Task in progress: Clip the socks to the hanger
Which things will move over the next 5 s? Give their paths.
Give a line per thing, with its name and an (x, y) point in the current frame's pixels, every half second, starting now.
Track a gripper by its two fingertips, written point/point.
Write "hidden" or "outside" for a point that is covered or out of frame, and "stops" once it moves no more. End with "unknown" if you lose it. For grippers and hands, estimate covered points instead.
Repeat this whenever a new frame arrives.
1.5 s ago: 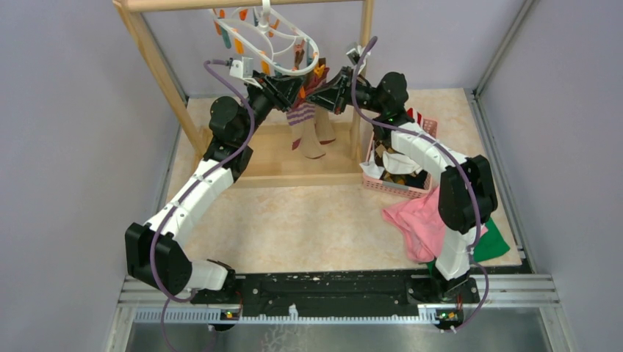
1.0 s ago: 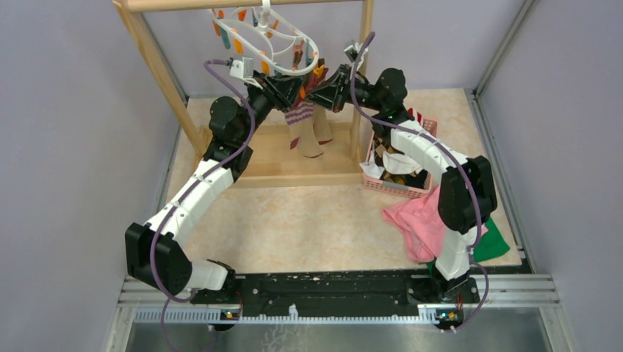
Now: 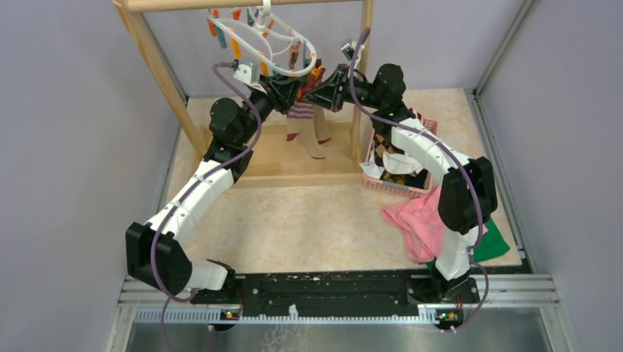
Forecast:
robot's left gripper: (297, 75)/(302, 77) (296, 75)/(301, 78) (297, 75)/(302, 78) (297, 75)/(302, 78) (295, 76)/(300, 79) (294, 76)/(298, 79) (292, 76)/(296, 80) (292, 77)/(296, 80) (292, 76)/(296, 79) (289, 76)/(298, 83) (283, 78)/(296, 90)

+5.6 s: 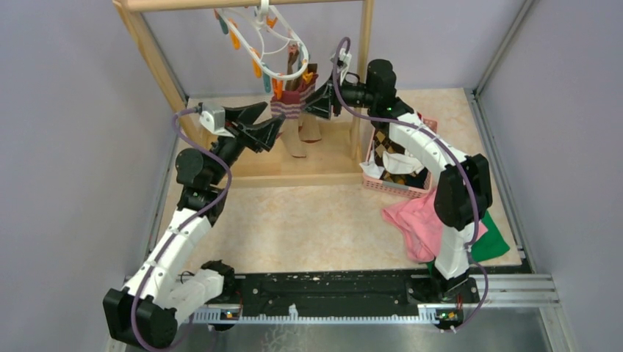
beige sock with maroon stripes: (289, 122) (286, 126) (278, 126) (278, 127) (278, 127) (277, 127) (276, 127) (271, 126) (279, 127) (304, 123) (322, 116)
beige sock with maroon stripes: (309, 108) (310, 117) (302, 117) (303, 118) (303, 119) (303, 119) (301, 119) (298, 119) (302, 120) (314, 113) (321, 107)
robot's left gripper: (266, 103)/(283, 114) (261, 154)/(281, 164) (253, 152)/(275, 160) (244, 154)/(265, 161) stops
robot's right gripper: (301, 110)/(304, 102) (304, 126)/(306, 110) (293, 140)/(299, 119) (278, 129)/(285, 113) (279, 111)/(280, 110) (293, 114)/(294, 112) (278, 111)/(284, 97) (275, 108)/(276, 105) (273, 111)/(275, 106) (293, 111)/(293, 110) (329, 88)/(329, 88)

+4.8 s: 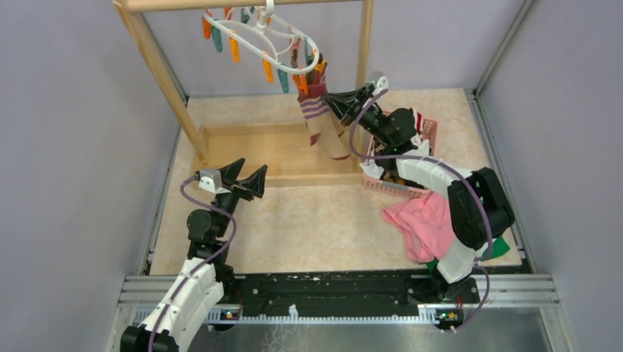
beige sock with maroon stripes: (320, 121) (325, 107) (330, 93) (331, 91) (329, 94) (328, 96) (328, 96) (328, 96) (314, 106) (321, 110) (324, 105)
beige sock with maroon stripes: (321, 109) (320, 103) (319, 97) (317, 96) (317, 97) (317, 97) (317, 97) (317, 97) (317, 96) (323, 95) (325, 90)
robot's left gripper: (244, 159)/(265, 165) (246, 159)/(266, 165) (254, 150)/(272, 157) (259, 97)/(275, 107) (201, 64)/(209, 59) (202, 47)/(203, 37) (203, 39)/(202, 30) (213, 31)/(212, 26) (215, 28)/(214, 26) (224, 29)/(224, 27) (227, 34)/(226, 32)
robot's right gripper: (322, 94)/(322, 94) (333, 67)/(333, 67) (334, 62)/(334, 62) (333, 64)/(334, 64) (332, 70)/(332, 70) (331, 71)/(332, 70) (331, 71)/(331, 70) (331, 71)/(331, 71) (327, 85)/(337, 79) (334, 85)/(338, 79) (312, 67)/(313, 66)

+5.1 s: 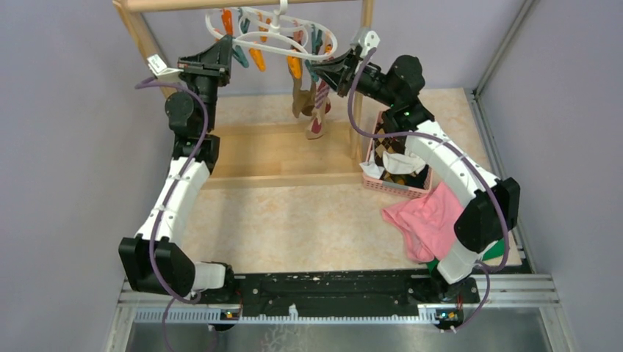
beige sock with maroon stripes: (319, 103) (343, 95) (338, 92) (333, 97) (329, 103) (338, 100) stops
beige sock with maroon stripes: (324, 88) (337, 88) (333, 86) (329, 90) (325, 95) (335, 92) stops
brown sock: (302, 79) (309, 84) (300, 84) (298, 88) (295, 92) (308, 86) stops
white sock: (388, 165) (388, 165) (388, 165) (388, 165) (388, 165) (388, 165) (388, 165) (388, 165) (388, 165) (381, 154) (371, 141)
robot's left gripper: (228, 37)/(228, 36) (244, 48)/(244, 46) (254, 51)/(255, 50) (265, 52)/(267, 51) (253, 69)/(267, 68) (257, 113)/(282, 127) (279, 160)/(301, 169) (285, 167)/(305, 174) (285, 167)/(305, 174) (291, 168)/(310, 177) (310, 173)/(321, 190)
robot's right gripper: (310, 68)/(310, 67) (308, 69)/(308, 68) (319, 84)/(322, 80) (332, 85)/(335, 81) (335, 95)/(340, 88) (345, 114)/(351, 108) (378, 140)/(388, 138) (380, 161)/(389, 162) (389, 158)/(389, 158) (415, 117)/(415, 117) (386, 105)/(387, 105)

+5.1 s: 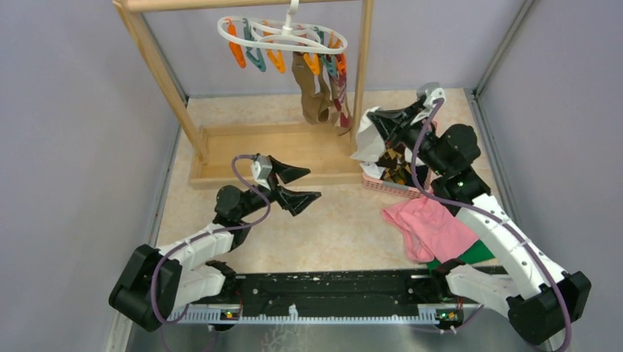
white sock: (368, 137) (331, 153) (328, 153) (313, 163) (287, 198) (303, 190) (307, 184) (311, 181) (315, 177) (317, 178) (311, 193)
robot's left gripper: (310, 171)/(320, 192) (313, 165)/(328, 189) (327, 172)/(327, 172) (304, 172)/(304, 172) (304, 183)/(304, 183) (306, 178)/(306, 178) (307, 175)/(307, 175) (306, 175)/(306, 175) (303, 183)/(300, 176) (280, 174)/(290, 193) (292, 171)/(304, 195)
robot's right gripper: (369, 111)/(369, 111) (329, 131)/(329, 130) (328, 131)/(328, 130) (326, 138)/(339, 121) (326, 176)/(330, 149) (317, 197)/(315, 171) (313, 196)/(311, 181) (312, 183)/(312, 181) (313, 172)/(313, 172) (320, 163)/(320, 162) (316, 170)/(316, 169)

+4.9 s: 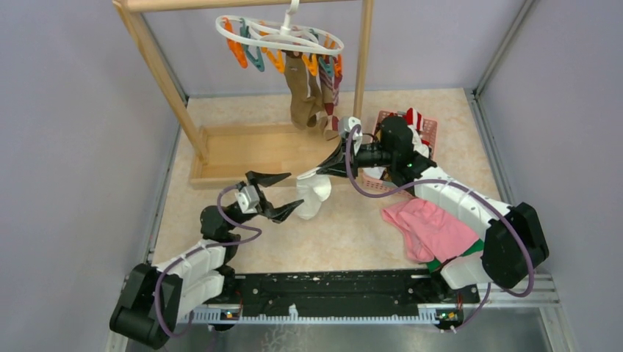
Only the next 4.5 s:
robot's left gripper: (291, 174)/(303, 198) (303, 173)/(306, 181) (305, 177)/(305, 177) (301, 174)/(301, 174) (303, 175)/(303, 175) (305, 177)/(305, 177) (301, 169)/(307, 184) (304, 175)/(304, 175) stops
robot's right gripper: (317, 169)/(317, 168) (315, 172)/(315, 172) (316, 180)/(316, 162) (322, 179)/(323, 156) (318, 173)/(319, 162) (318, 170)/(318, 170) (316, 168)/(316, 167) (316, 170)/(316, 169) (319, 167)/(322, 145) (327, 117)/(341, 97)

